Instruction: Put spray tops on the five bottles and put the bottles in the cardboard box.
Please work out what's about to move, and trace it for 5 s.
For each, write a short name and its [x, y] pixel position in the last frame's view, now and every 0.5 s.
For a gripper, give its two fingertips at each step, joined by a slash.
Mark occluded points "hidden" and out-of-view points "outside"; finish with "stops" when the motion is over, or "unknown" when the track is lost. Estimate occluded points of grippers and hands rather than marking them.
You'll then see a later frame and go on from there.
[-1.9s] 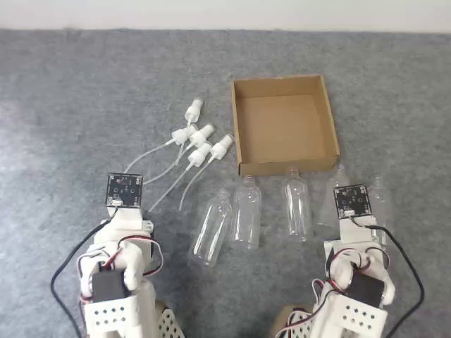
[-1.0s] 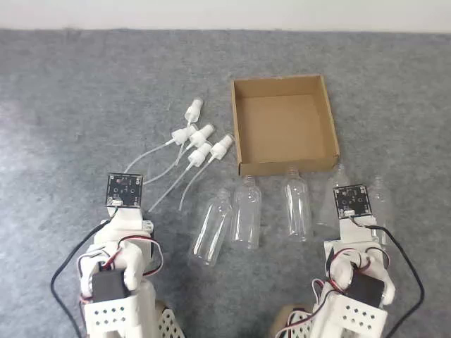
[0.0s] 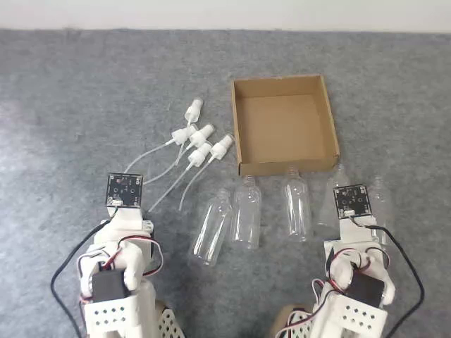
right gripper: [337, 245]/[344, 245] [337, 245]/[344, 245] [338, 244]/[345, 244] [341, 242]/[348, 242] [344, 239]/[352, 239] [358, 229]/[370, 228] [383, 208]/[403, 206] [375, 202]/[404, 198] [367, 202]/[398, 195] [365, 208]/[394, 200] [366, 212]/[393, 203]

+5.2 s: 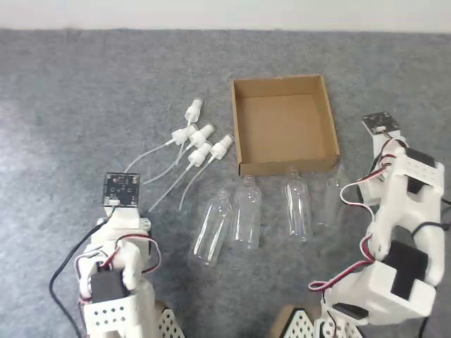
clear plastic bottle: hidden hidden hidden hidden hidden hidden hidden hidden hidden [335, 183] [237, 212]
white spray top with tube: [190, 124] [190, 124] [190, 124] [190, 124] hidden hidden hidden hidden hidden [131, 177] [125, 145]
left gripper: [131, 237]/[139, 237] [109, 230]/[124, 234] [123, 146]/[147, 156] [165, 118]/[189, 127] [180, 119]/[194, 125] [164, 147]/[176, 151] [144, 180]/[154, 183] [143, 208]/[153, 211] [141, 197]/[151, 199] [124, 151]/[140, 151] [106, 115]/[129, 109]
right gripper: [368, 213]/[394, 204] [377, 219]/[400, 210] [385, 224]/[405, 213] [385, 224]/[405, 213] [385, 224]/[405, 213] [386, 228]/[406, 217] [387, 234]/[406, 223] [387, 235]/[407, 224] [388, 210]/[409, 201] [323, 186]/[345, 174] [219, 211]/[239, 189]

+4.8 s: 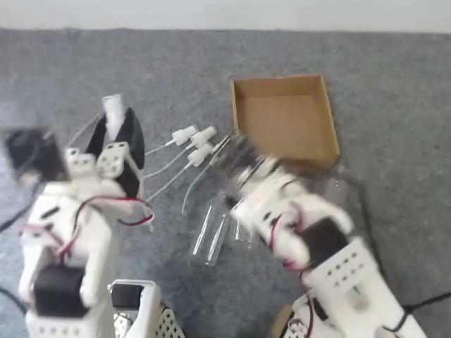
clear plastic bottle: [243, 204] [228, 225] [218, 237] [219, 236] [220, 233] [222, 226] [225, 202] [232, 189] [237, 185] stops
white spray top with tube: [123, 144] [127, 146] [138, 148] [153, 151] [161, 152] [170, 153] [185, 152] [206, 159] [211, 164] [218, 156] [217, 156]
left gripper: [106, 113]/[129, 108] [107, 118]/[130, 112] [117, 122]/[139, 116] [134, 125]/[156, 120] [144, 127]/[166, 124] [155, 130]/[177, 128] [171, 136]/[193, 134] [192, 144]/[216, 146] [200, 144]/[223, 150] [190, 147]/[219, 156] [192, 134]/[220, 142]
right gripper: [225, 200]/[247, 182] [209, 227]/[226, 199] [199, 243]/[214, 210] [199, 242]/[215, 208] [198, 238]/[217, 204] [196, 229]/[218, 195] [193, 201]/[218, 170] [204, 195]/[228, 163] [211, 188]/[237, 158] [211, 186]/[239, 157] [210, 185]/[239, 160]

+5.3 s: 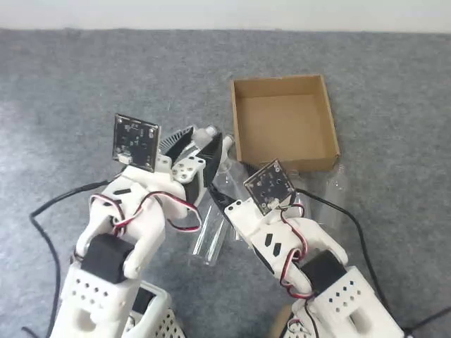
clear plastic bottle: [238, 187] [240, 190] [238, 189] [238, 189] [257, 182] [247, 148] [225, 139] [238, 123] [258, 86] hidden hidden
white spray top with tube: [217, 156] [228, 162] [221, 162] [221, 161] [244, 151] [234, 111] [211, 107] [229, 102] [255, 65] [261, 67] [260, 72]
left gripper: [193, 127]/[221, 133] [217, 133]/[234, 140] [204, 140]/[232, 146] [190, 123]/[223, 130] [145, 117]/[180, 124] [184, 148]/[215, 165] [207, 153]/[235, 184] [180, 146]/[210, 166] [150, 146]/[176, 147] [139, 139]/[146, 139] [139, 138]/[145, 139]
right gripper: [209, 184]/[240, 161] [214, 193]/[242, 165] [211, 189]/[240, 163] [210, 184]/[241, 163] [233, 175]/[265, 156] [221, 137]/[254, 122] [197, 131]/[229, 117] [210, 115]/[243, 103] [239, 82]/[271, 76] [251, 94]/[278, 89] [252, 98]/[278, 92]

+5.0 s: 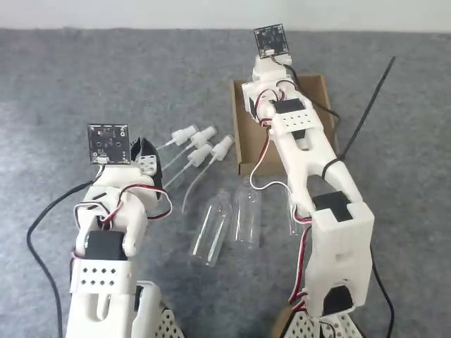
clear plastic bottle: hidden hidden hidden hidden hidden [333, 198] hidden hidden [349, 206] [363, 210] [388, 219]
clear plastic bottle: [297, 206] [297, 206] [297, 206] [297, 206] [297, 206] [297, 206] [297, 206] [297, 206] [302, 206] [306, 206] [307, 206]
left gripper: [139, 138]/[145, 139] [139, 138]/[145, 139] [139, 138]/[145, 139] [139, 138]/[145, 139] [139, 138]/[145, 139] [139, 138]/[145, 139] [139, 139]/[145, 140] [139, 139]/[145, 140] [139, 139]/[145, 140] [147, 133]/[158, 138] [161, 123]/[178, 133]
right gripper: [252, 98]/[278, 92] [249, 98]/[283, 92] [248, 99]/[285, 91] [248, 99]/[285, 91] [247, 97]/[285, 88] [253, 94]/[292, 86] [296, 136]/[335, 126] [322, 185]/[359, 177] [327, 209]/[357, 203] [353, 220]/[376, 212] [381, 230]/[401, 218]

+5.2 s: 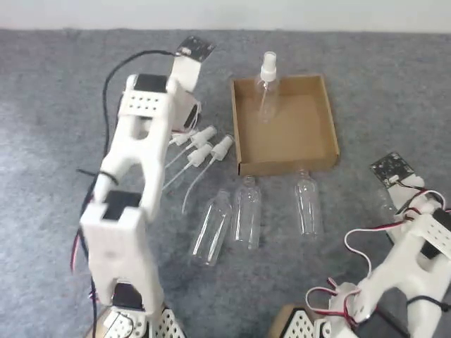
white spray top with tube: [169, 143] [169, 143] [168, 144] [158, 174] [148, 204] [146, 220] [148, 221] [151, 220] [153, 222] [159, 222] [165, 222]
left gripper: [166, 118]/[187, 132] [167, 125]/[184, 138] [173, 134]/[181, 142] [163, 163]/[171, 171] [152, 192]/[162, 200] [149, 208]/[160, 216] [152, 198]/[170, 209] [160, 199]/[180, 211] [159, 206]/[169, 214] [164, 205]/[174, 212] [169, 204]/[179, 210]

